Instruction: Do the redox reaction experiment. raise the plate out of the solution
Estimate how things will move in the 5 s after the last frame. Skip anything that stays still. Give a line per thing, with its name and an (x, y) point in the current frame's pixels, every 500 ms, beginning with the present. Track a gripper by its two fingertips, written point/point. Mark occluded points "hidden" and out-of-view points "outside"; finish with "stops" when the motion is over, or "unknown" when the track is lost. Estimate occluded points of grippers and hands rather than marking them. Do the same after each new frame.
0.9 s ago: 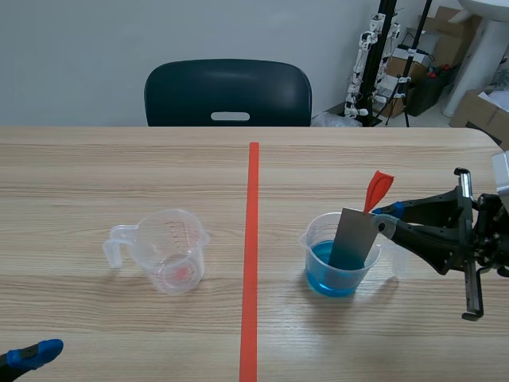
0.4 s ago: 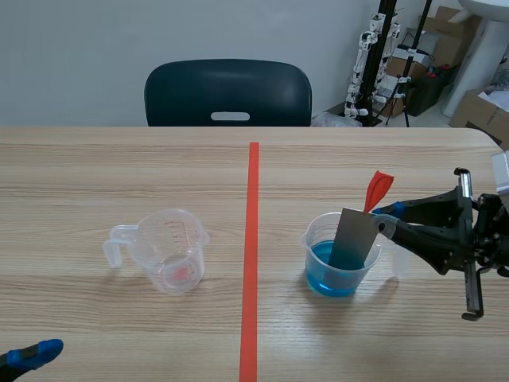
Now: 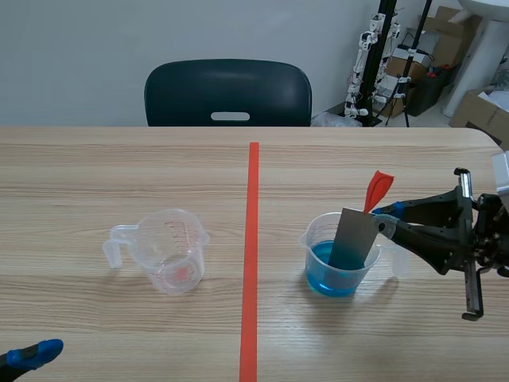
metal plate with red ribbon: (353, 240) (354, 238) (360, 234) (368, 211) (377, 187) (379, 162) (382, 136) (382, 146) (381, 146) (380, 145) (377, 143)
robot's left gripper: (45, 355)/outside (45, 355)/outside (39, 355)/outside outside outside (111, 157)/(111, 157) (202, 155)/(202, 155) (237, 166)/(237, 166) (264, 171)/(264, 171) (286, 168)/(286, 168) (286, 190)/(286, 190)
robot's right gripper: (380, 217)/(380, 217) (381, 216)/(381, 216) (388, 211)/(388, 211) (398, 191)/(398, 190) (414, 154)/(414, 153) (418, 117)/(418, 116) (433, 96)/(432, 95) (438, 99)/(438, 98) (424, 101)/(424, 100) (424, 95)/(424, 95) (419, 93)/(419, 92)

